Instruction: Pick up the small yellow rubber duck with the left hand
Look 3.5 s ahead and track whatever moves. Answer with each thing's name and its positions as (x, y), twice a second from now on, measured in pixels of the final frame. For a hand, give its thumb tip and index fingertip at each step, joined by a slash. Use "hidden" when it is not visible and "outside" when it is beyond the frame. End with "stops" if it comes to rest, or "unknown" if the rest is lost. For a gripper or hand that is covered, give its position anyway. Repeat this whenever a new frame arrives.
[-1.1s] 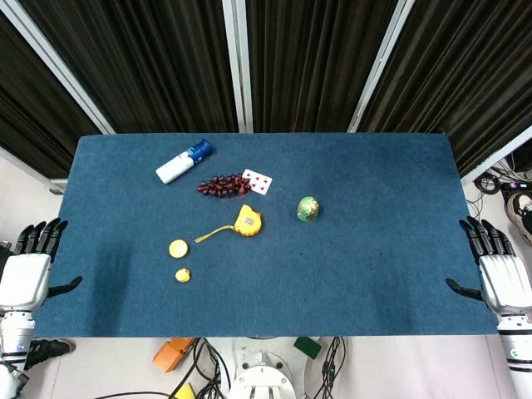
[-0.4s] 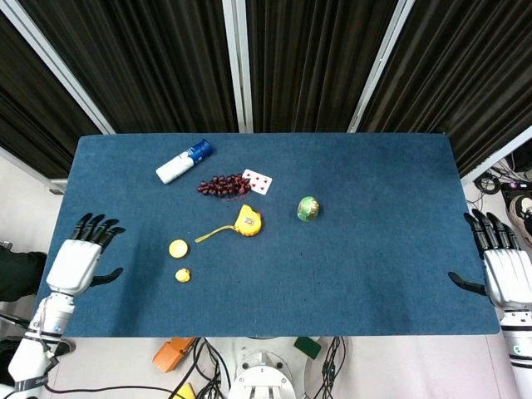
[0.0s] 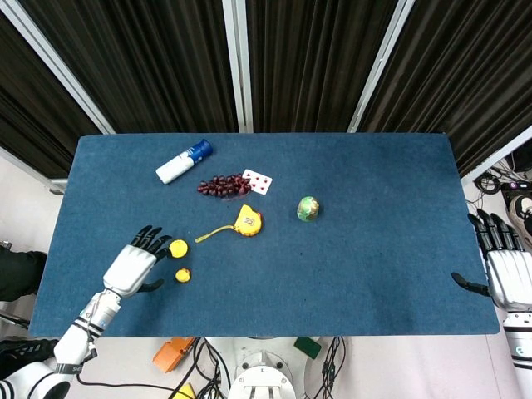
small yellow rubber duck: (183, 275) (183, 275) (184, 273) (177, 258) (173, 247) stops
left robot hand: (163, 281)/(170, 254) (177, 283)/(185, 260) (182, 280)/(188, 264) (175, 265)/(180, 249) (172, 254)/(175, 238) (176, 255)/(180, 239) (174, 254)/(185, 226) (111, 240)/(108, 204)
right robot hand: (452, 273)/(468, 214) (451, 273)/(468, 215) (453, 275)/(470, 217) (453, 275)/(471, 216) (454, 276)/(472, 217) (455, 276)/(473, 218) (455, 276)/(475, 218) (462, 276)/(483, 218)

